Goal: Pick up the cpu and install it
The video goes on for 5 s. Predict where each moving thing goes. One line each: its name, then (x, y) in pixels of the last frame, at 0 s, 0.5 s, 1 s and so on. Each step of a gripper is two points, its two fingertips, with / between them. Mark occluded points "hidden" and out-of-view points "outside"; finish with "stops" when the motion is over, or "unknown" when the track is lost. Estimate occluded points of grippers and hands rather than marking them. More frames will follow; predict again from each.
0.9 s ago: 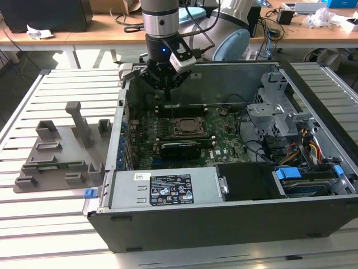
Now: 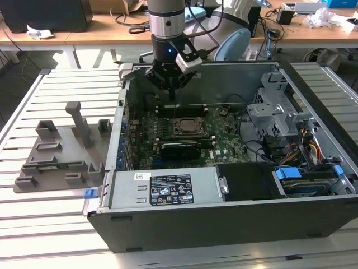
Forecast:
metal CPU socket lever: (173, 111) (176, 111) (178, 112) (181, 112) (184, 113) stops
gripper: (173, 102)/(173, 102) (175, 102)/(174, 102) (175, 102)/(174, 102) (175, 103)/(174, 103) (175, 104)/(175, 104) (175, 105)/(175, 105) (175, 106)/(175, 106) (175, 107)/(175, 107) (175, 108)/(175, 108) stops

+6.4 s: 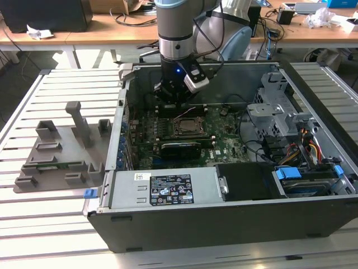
gripper: (179, 115)/(179, 115) (179, 115)/(179, 115) (182, 115)/(181, 115) (185, 116)/(185, 116) (191, 117)/(191, 117) (194, 118)/(194, 118) stops

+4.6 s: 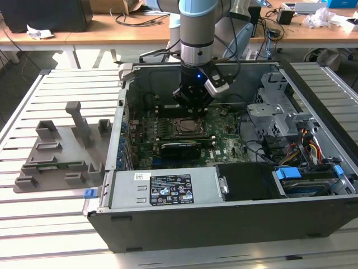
gripper: (195, 120)/(195, 120) (193, 119)/(192, 119) (189, 119)/(188, 119) (185, 118)/(185, 118) (184, 118)/(183, 118) (183, 118)/(183, 118) (184, 118)/(183, 118) (185, 118)/(185, 118) (187, 118)/(186, 118) (188, 118)/(188, 118) (190, 117)/(190, 117)

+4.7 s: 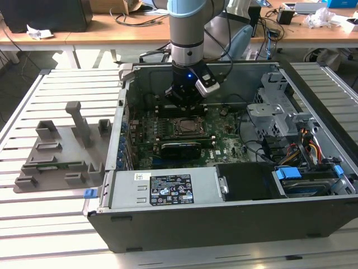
gripper: (189, 118)/(189, 118) (191, 117)/(191, 117) (192, 117)/(192, 117) (195, 117)/(194, 118) (196, 117)/(196, 117) (196, 117)/(196, 117) (194, 117)/(193, 117) (187, 118)/(187, 118) stops

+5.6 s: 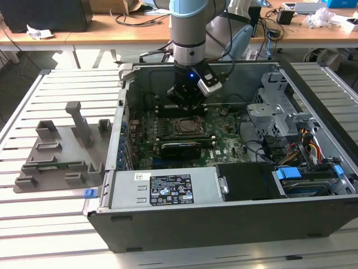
gripper: (190, 117)/(190, 117) (191, 117)/(191, 117) (192, 117)/(191, 117) (192, 118)/(192, 118) (193, 118)/(192, 118) (193, 118)/(193, 118) (193, 118)/(193, 118) (193, 117)/(193, 117) (194, 121)/(194, 121) stops

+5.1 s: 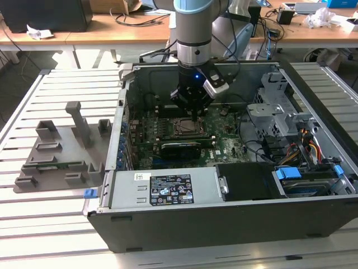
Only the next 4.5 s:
gripper: (195, 122)/(195, 122) (195, 117)/(195, 117) (196, 112)/(195, 112) (196, 109)/(196, 109) (196, 106)/(196, 106) (196, 104)/(196, 104) (197, 102)/(196, 102) (197, 100)/(197, 100) (197, 98)/(197, 98) (197, 96)/(197, 96)

